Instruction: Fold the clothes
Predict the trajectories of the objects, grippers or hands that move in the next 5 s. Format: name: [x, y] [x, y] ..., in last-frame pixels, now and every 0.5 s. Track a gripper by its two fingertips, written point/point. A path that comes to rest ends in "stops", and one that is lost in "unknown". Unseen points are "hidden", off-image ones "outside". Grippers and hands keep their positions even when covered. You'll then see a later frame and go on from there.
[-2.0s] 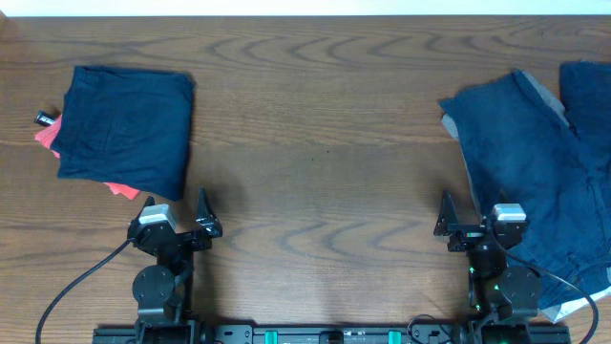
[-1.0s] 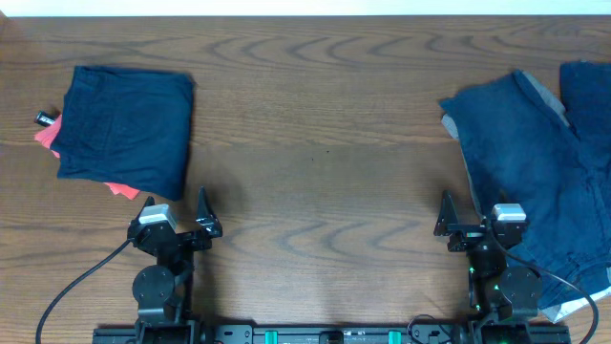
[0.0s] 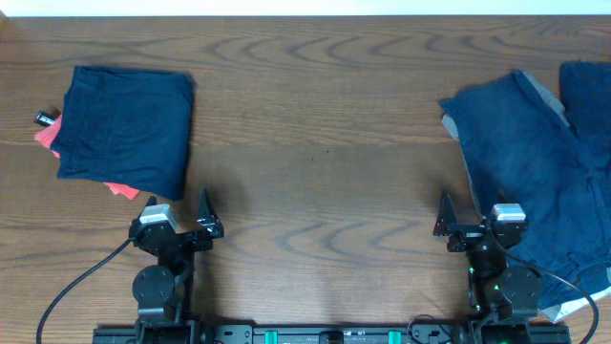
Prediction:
navy blue shorts: [546, 177] [546, 177] [546, 177] [546, 177] [546, 177] [546, 177] [546, 177] [546, 177] [546, 177] [546, 177] [529, 173]
robot's left gripper: [155, 198]/[204, 191] [158, 206]/[207, 198] [176, 202]/[222, 194] [184, 208]/[228, 200] stops
robot's right gripper: [446, 192]/[497, 191] [456, 178]/[510, 182] [445, 162]/[495, 158] [463, 187]/[497, 184] [477, 188]/[508, 187] [473, 189]/[502, 188] [472, 189]/[501, 189] [487, 190]/[500, 191] [487, 191]/[500, 191] [487, 193]/[500, 193] [496, 189]/[496, 189]

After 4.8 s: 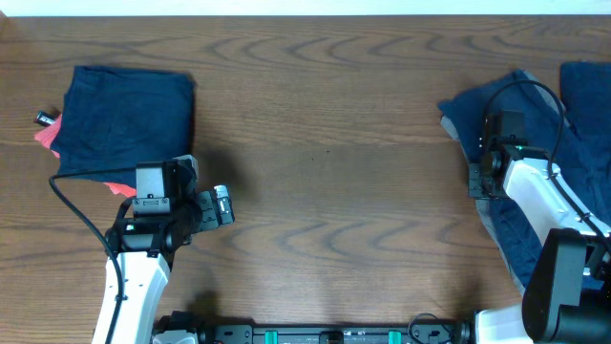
navy blue shorts: [546, 177] [503, 168] [460, 160] [416, 151] [407, 146] [398, 141] [393, 139] [378, 140] [316, 143] [289, 141] [285, 141]
gray garment: [546, 186] [545, 186] [544, 185] [542, 184] [542, 184] [542, 184] [542, 184] [537, 185] [513, 185] [505, 182] [505, 182]
robot's left gripper: [185, 208]/[229, 200] [185, 208]/[229, 200] [185, 208]/[229, 200] [185, 205]/[229, 198] [193, 203]/[235, 191] [247, 201]/[283, 187] [300, 204]/[327, 192] [310, 209]/[310, 209] [155, 143]/[170, 129] [222, 205]/[257, 183] [292, 218]/[321, 214]
robot's right gripper: [493, 188]/[498, 188] [507, 158]/[507, 158] [452, 125]/[452, 125] [316, 112]/[334, 103] [405, 145]/[456, 150] [478, 159]/[529, 180] [482, 163]/[533, 185] [482, 164]/[533, 185] [468, 163]/[516, 179] [458, 172]/[458, 172] [424, 174]/[427, 174]

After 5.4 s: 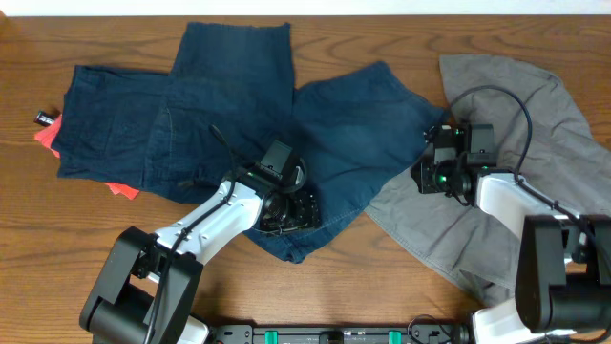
navy blue shorts: [285, 141] [285, 141] [285, 141] [285, 141] [285, 141] [316, 149] [347, 157] [345, 155] [339, 141] [335, 137] [334, 141]
gray garment: [505, 182] [519, 174] [562, 204] stops
robot's left gripper: [293, 228]/[321, 224] [291, 231]/[319, 227] [291, 231]/[319, 227] [276, 250]/[306, 246] [272, 251]/[307, 246] [271, 251]/[307, 246] [277, 256]/[318, 248] [290, 220]/[305, 215] [269, 174]/[269, 174] [235, 206]/[268, 188] [268, 247]/[307, 229]
robot's right gripper: [413, 173]/[421, 172] [491, 152]/[504, 157] [578, 187]/[593, 205] [500, 114]/[526, 126] [410, 146]/[435, 149] [444, 149]/[444, 149] [501, 169]/[501, 169] [500, 173]/[500, 173] [491, 189]/[491, 189] [482, 193]/[482, 193] [478, 181]/[478, 181]

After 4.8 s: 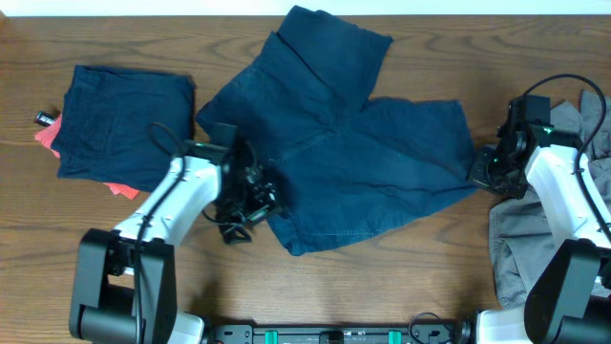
navy blue shorts: [334, 141] [334, 141] [334, 141] [332, 145] [329, 149] [332, 146] [330, 143] [312, 142] [303, 142] stops
robot's left gripper: [254, 238]/[289, 219] [276, 263]/[311, 238] [298, 256]/[314, 232] [290, 246]/[290, 245] [285, 228]/[286, 228] [259, 208]/[260, 208] [225, 167]/[225, 166] [202, 174]/[210, 163] [175, 174]/[190, 147] [189, 172]/[208, 148] [206, 192]/[229, 171]
robot's right gripper: [480, 182]/[480, 182] [479, 181]/[479, 181] [479, 182]/[479, 182] [477, 186]/[477, 186] [509, 173]/[509, 173] [493, 99]/[493, 99] [417, 49]/[417, 49] [366, 55]/[379, 53] [397, 87]/[419, 87] [408, 117]/[426, 122] [379, 111]/[394, 115]

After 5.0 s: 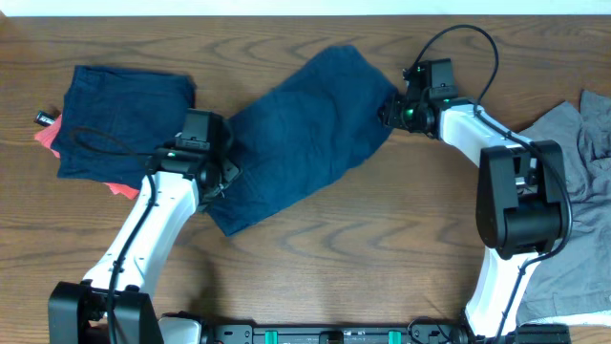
navy blue shorts: [299, 141] [302, 142] [361, 156] [363, 156] [357, 161] [345, 164] [331, 164] [317, 164] [340, 164] [348, 166] [345, 165]
robot's left gripper: [206, 192]/[229, 171] [211, 198]/[235, 179] [208, 211]/[244, 184] [241, 200]/[273, 176] [267, 194]/[268, 193] [249, 165]/[250, 164] [244, 158]/[245, 157] [250, 154]/[251, 153] [326, 146]/[328, 146] [350, 153]/[373, 151] [288, 119]/[313, 111]
robot's right gripper: [379, 111]/[394, 115] [400, 129]/[400, 129] [455, 160]/[465, 163] [462, 136]/[483, 143] [421, 140]/[421, 140] [321, 204]/[321, 204] [295, 197]/[296, 196] [381, 164]/[383, 163] [384, 177]/[386, 176] [389, 181]/[389, 181] [422, 106]/[427, 106]

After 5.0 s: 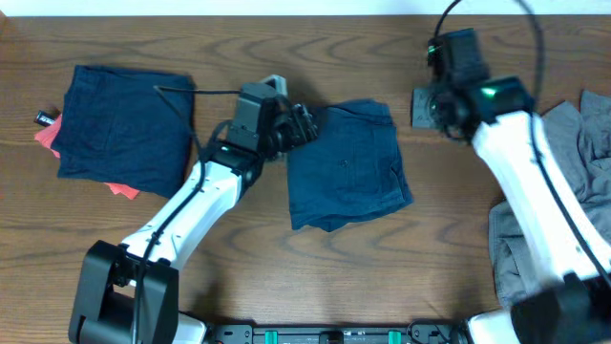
navy blue shorts: [346, 165] [344, 165] [344, 159] [337, 161] [335, 163] [337, 164] [343, 159] [295, 141] [187, 132] [112, 127] [101, 125]
robot's left gripper: [292, 121]/[316, 113] [279, 118]/[304, 114] [279, 161]/[301, 158] [295, 226]/[309, 222] [269, 138]/[311, 138] [269, 146]/[305, 144] [322, 157]/[323, 157] [239, 90]/[240, 90] [77, 124]/[80, 121] [63, 152]/[95, 119] [196, 143]/[236, 129]
robot's right gripper: [425, 106]/[429, 107] [359, 184]/[362, 183] [377, 212]/[386, 211] [399, 137]/[412, 138] [392, 163]/[409, 164] [391, 166]/[409, 167] [392, 167]/[410, 168] [405, 176]/[422, 179] [406, 178]/[422, 180] [398, 177]/[430, 181] [392, 172]/[433, 178]

